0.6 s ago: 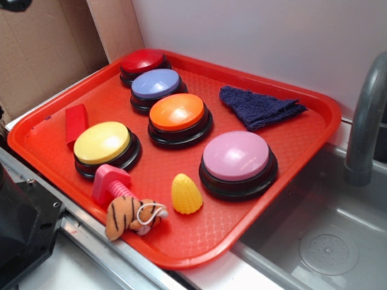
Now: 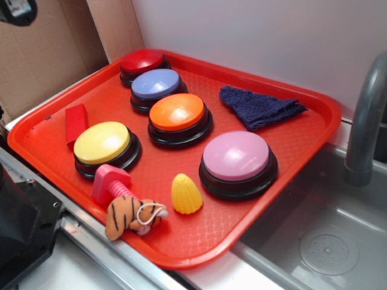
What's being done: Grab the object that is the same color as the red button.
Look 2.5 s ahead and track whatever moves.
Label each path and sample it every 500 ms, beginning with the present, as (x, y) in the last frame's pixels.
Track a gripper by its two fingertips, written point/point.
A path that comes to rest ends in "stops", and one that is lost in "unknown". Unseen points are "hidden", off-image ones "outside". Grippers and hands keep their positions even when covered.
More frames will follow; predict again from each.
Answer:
red rectangular block: (77, 126) (77, 126) (77, 126) (77, 126) (77, 126) (64, 133)
robot's right gripper: outside/(28, 23) (18, 61)/(57, 64) (36, 104)/(79, 103) (57, 132)/(97, 127) (63, 134)/(97, 127) (61, 127)/(89, 127)

